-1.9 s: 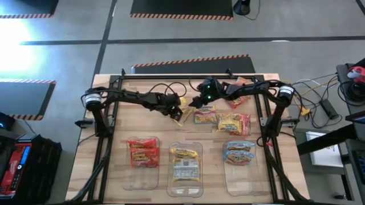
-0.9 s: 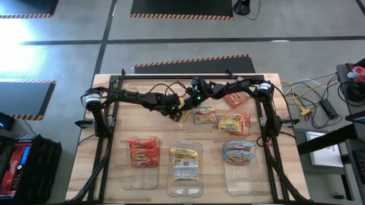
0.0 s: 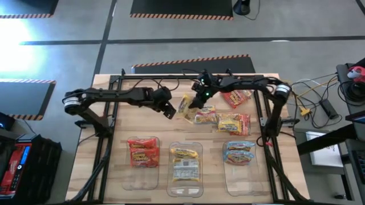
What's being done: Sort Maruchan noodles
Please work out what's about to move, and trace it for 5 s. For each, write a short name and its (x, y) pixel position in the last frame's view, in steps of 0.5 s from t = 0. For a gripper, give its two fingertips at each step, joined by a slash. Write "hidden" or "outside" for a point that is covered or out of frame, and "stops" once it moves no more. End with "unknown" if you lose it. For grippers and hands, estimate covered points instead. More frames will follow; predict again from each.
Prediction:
yellow ramen packet: (187, 109) (200, 113) (201, 123) (199, 121) (194, 118) (193, 118) (195, 118) (193, 131) (191, 143) (188, 156) (187, 156)
robot's left gripper: (167, 107)/(171, 111) (181, 114)/(183, 119) (190, 117)/(192, 123) (192, 117)/(193, 124) (193, 117)/(193, 125) (193, 117)/(193, 125) (194, 120)/(194, 123) (190, 129)/(190, 132) (186, 146)/(186, 150) (184, 157)/(185, 160) (182, 157)/(183, 161)
robot's right gripper: (189, 108)/(190, 106) (202, 113)/(202, 110) (206, 125)/(204, 121) (202, 124)/(201, 120) (198, 121)/(196, 117) (197, 120)/(195, 116) (201, 121)/(200, 116) (217, 124)/(216, 118) (218, 126)/(218, 121) stops

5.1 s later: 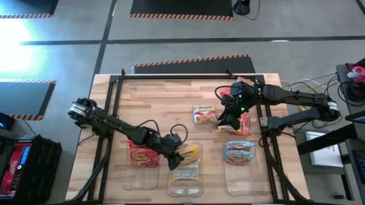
robot's left gripper: (182, 155)/(184, 159) (181, 153)/(183, 157) (181, 152)/(184, 158) (174, 137)/(179, 146) (173, 123)/(178, 131) (170, 121)/(175, 129) (173, 120)/(177, 130) (185, 109)/(187, 117) (186, 106)/(189, 113) (190, 113)/(194, 118) (190, 113)/(195, 117)

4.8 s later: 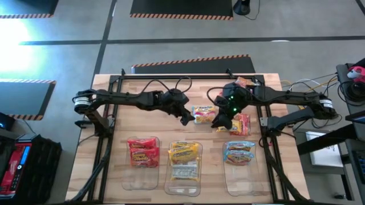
pink and blue ramen packet: (205, 114) (205, 114) (205, 114) (204, 114) (205, 113) (206, 113) (208, 113) (209, 114) (210, 115) (211, 116) (212, 117)
robot's left gripper: (190, 113)/(195, 118) (189, 111)/(195, 114) (194, 112)/(201, 113) (192, 112)/(199, 113) (194, 112)/(201, 114) (195, 114)/(201, 115) (198, 113)/(204, 114) (201, 114)/(207, 115) (203, 115)/(206, 115) stops
robot's right gripper: (212, 127)/(213, 123) (215, 117)/(216, 114) (212, 112)/(214, 110) (211, 115)/(213, 113) (212, 115)/(214, 113) (213, 115)/(215, 113) (213, 115)/(215, 113) (213, 115)/(215, 113) (214, 115)/(215, 113) (215, 110)/(216, 107) (216, 112)/(218, 108)

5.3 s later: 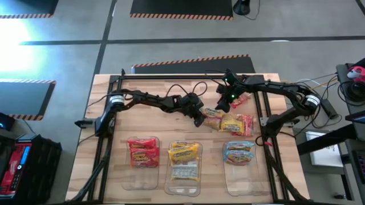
pink and blue ramen packet: (213, 118) (213, 120) (213, 120) (213, 120) (213, 120) (212, 119) (212, 118) (223, 146) (237, 161) (239, 164) (238, 166)
robot's left gripper: (205, 118)/(205, 118) (205, 118)/(205, 118) (207, 117)/(207, 117) (206, 116)/(207, 116) (205, 117)/(207, 120) (201, 113)/(203, 118) (191, 114)/(195, 117) stops
robot's right gripper: (215, 109)/(217, 104) (215, 114)/(216, 109) (214, 118)/(215, 114) (214, 118)/(214, 116) (214, 118)/(214, 116) (214, 115)/(215, 114) (215, 118)/(215, 116) (224, 144)/(224, 141) (243, 163)/(243, 160) (247, 164)/(246, 159) (243, 161)/(241, 157)

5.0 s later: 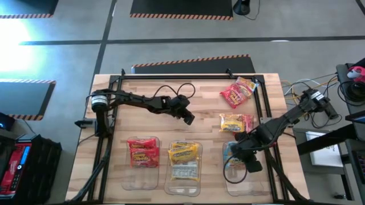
yellow ramen packet: (232, 123) (232, 123) (232, 123) (232, 123) (232, 123) (231, 123) (224, 123) (221, 124) (221, 124) (219, 124) (216, 122)
robot's left gripper: (189, 115)/(193, 117) (189, 115)/(193, 118) (189, 115)/(192, 118) (193, 115)/(197, 118) (202, 113)/(206, 115) (215, 118)/(218, 120) (214, 121)/(217, 124) (212, 123)/(215, 126) (213, 124)/(216, 127) (209, 126)/(212, 129) (206, 124)/(210, 126)
robot's right gripper: (243, 161)/(241, 157) (241, 162)/(239, 157) (239, 165)/(237, 159) (239, 141)/(239, 135) (240, 129)/(243, 125) (238, 125)/(241, 122) (227, 124)/(230, 121) (221, 122)/(224, 120) (219, 117)/(222, 114) (224, 118)/(227, 116) (225, 122)/(228, 119)

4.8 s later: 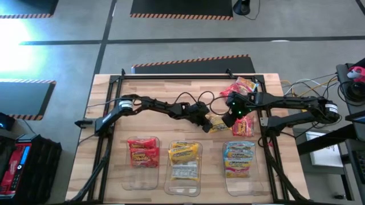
yellow ramen packet: (217, 123) (214, 121) (214, 121) (213, 121) (212, 120) (212, 120) (211, 120) (210, 120) (211, 121) (211, 118) (208, 108)
robot's left gripper: (208, 124)/(211, 127) (201, 124)/(205, 127) (201, 124)/(204, 127) (200, 124)/(203, 127) (200, 124)/(202, 127) (199, 124)/(202, 127) (200, 124)/(203, 127) (200, 122)/(202, 125) (203, 117)/(204, 121) (199, 110)/(201, 115) (200, 110)/(201, 115)
robot's right gripper: (226, 120)/(229, 118) (225, 122)/(228, 119) (227, 114)/(230, 111) (221, 121)/(226, 117) (215, 117)/(221, 114) (210, 120)/(215, 117) (210, 120)/(214, 118) (212, 121)/(214, 119) (216, 120)/(217, 118) (217, 119)/(218, 116) (213, 108)/(213, 104)

